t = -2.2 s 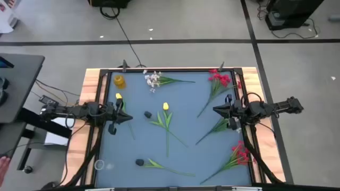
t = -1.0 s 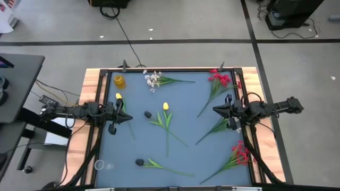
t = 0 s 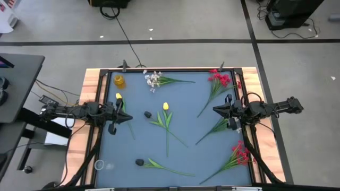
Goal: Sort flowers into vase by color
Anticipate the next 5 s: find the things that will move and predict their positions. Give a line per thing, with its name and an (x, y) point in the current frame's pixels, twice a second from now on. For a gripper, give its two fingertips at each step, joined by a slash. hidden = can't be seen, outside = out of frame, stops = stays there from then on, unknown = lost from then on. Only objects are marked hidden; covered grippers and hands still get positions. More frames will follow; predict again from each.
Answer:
robot's left gripper: (132, 118)/(132, 119) (131, 112)/(131, 113) (132, 109)/(132, 110) (132, 104)/(132, 106) (134, 102)/(135, 107) (135, 103)/(136, 108) (135, 103)/(136, 108) (134, 104)/(135, 109) (135, 104)/(136, 110) (137, 105)/(138, 111) (137, 106)/(138, 111)
robot's right gripper: (213, 110)/(213, 108) (216, 100)/(216, 99) (218, 93)/(217, 93) (213, 88)/(213, 87) (204, 95)/(205, 95) (201, 123)/(207, 124) (214, 159)/(222, 159) (222, 176)/(229, 173) (231, 172)/(231, 165) (228, 172)/(224, 164) (227, 170)/(224, 163)

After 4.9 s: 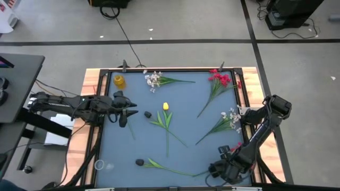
red flower bunch: (230, 161) (230, 162) (229, 163) (229, 163) (229, 163) (229, 163) (229, 162) (229, 164) (226, 164) (220, 163) (212, 159)
robot's right gripper: (227, 172)/(224, 164) (225, 175)/(222, 166) (208, 161)/(207, 155) (227, 189)/(224, 184) (220, 166)/(218, 161) (225, 169)/(222, 159) (227, 167)/(225, 159) (225, 166)/(225, 165) (224, 170)/(224, 169) (215, 163)/(215, 162) (205, 159)/(205, 159)

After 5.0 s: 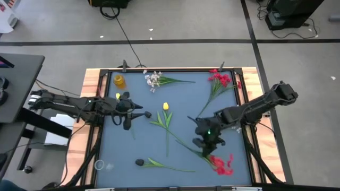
red flower bunch: (211, 159) (194, 146) (187, 143) (183, 141) (183, 138) (184, 135) (177, 124) (165, 109) (154, 100) (143, 93) (132, 86)
robot's left gripper: (143, 108)/(144, 115) (154, 116)/(154, 123) (167, 120)/(167, 128) (170, 131)/(168, 138) (170, 129)/(168, 135) (166, 132)/(166, 132) (165, 124)/(165, 125) (161, 118)/(161, 119) (160, 110)/(160, 110) (151, 105)/(151, 105) (141, 101)/(141, 101)
robot's right gripper: (203, 158)/(204, 158) (187, 143)/(188, 143) (179, 140)/(180, 141) (175, 139)/(176, 139) (175, 139)/(175, 139) (172, 134)/(174, 136) (176, 118)/(174, 115) (174, 115)/(174, 110) (157, 113)/(157, 105) (167, 100)/(170, 91) (160, 108)/(162, 99)

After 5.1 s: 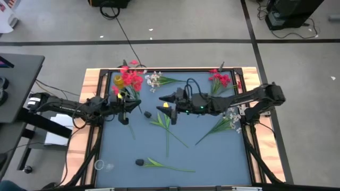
red flower bunch: (130, 85) (135, 86) (140, 87) (140, 88) (141, 86) (137, 78) (131, 71) (123, 63) (117, 57) stops
robot's left gripper: (141, 102)/(141, 102) (143, 104)/(143, 104) (145, 103)/(145, 104) (145, 98)/(146, 103) (146, 97)/(146, 97) (144, 92)/(144, 92) (136, 85)/(136, 85) (130, 77)/(130, 77) (123, 69)/(123, 69) (124, 71)/(124, 71) (124, 73)/(124, 73)
robot's right gripper: (156, 106)/(159, 98) (140, 103)/(142, 95) (138, 97)/(138, 96) (140, 97)/(140, 96) (141, 95)/(142, 94) (142, 95)/(145, 89) (151, 93)/(154, 86) (163, 99)/(166, 93) (149, 85)/(152, 79) (133, 78)/(135, 72) (127, 74)/(129, 68)

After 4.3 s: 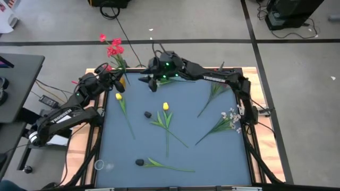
red flower bunch: (116, 56) (116, 57) (116, 57) (115, 57) (103, 52) (98, 52) (97, 49) (108, 54) (112, 55) (109, 54) (104, 52)
robot's left gripper: (124, 70)/(124, 70) (124, 73)/(124, 73) (123, 73)/(123, 73) (122, 72)/(122, 72) (110, 64)/(110, 64) (108, 63)/(108, 63) (111, 59)/(111, 59) (121, 66)/(121, 66) (121, 68)/(121, 68) (118, 67)/(118, 67) (111, 65)/(111, 65)
robot's right gripper: (138, 80)/(140, 74) (128, 74)/(130, 68) (127, 72)/(129, 66) (127, 73)/(129, 67) (129, 75)/(130, 70) (131, 74)/(133, 69) (131, 75)/(133, 69) (132, 71)/(131, 67) (133, 74)/(132, 70) stops

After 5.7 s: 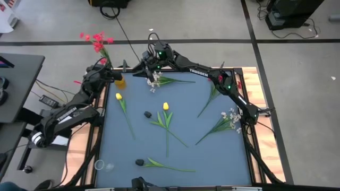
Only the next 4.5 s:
red flower bunch: (101, 51) (103, 54) (102, 61) stops
robot's left gripper: (111, 63)/(111, 63) (113, 65)/(113, 65) (112, 72)/(115, 71) (111, 75)/(116, 74) (109, 76)/(116, 76) (115, 85)/(121, 86) (127, 89)/(132, 91) (137, 94)/(141, 97) (143, 103)/(147, 107) (135, 121)/(138, 127)
robot's right gripper: (133, 75)/(132, 70) (133, 77)/(132, 72) (133, 81)/(132, 76) (133, 82)/(132, 77) (133, 77)/(133, 73) (143, 73)/(145, 70) (149, 81)/(151, 77) (162, 85)/(164, 82) (171, 97)/(176, 96) (169, 119)/(173, 118)

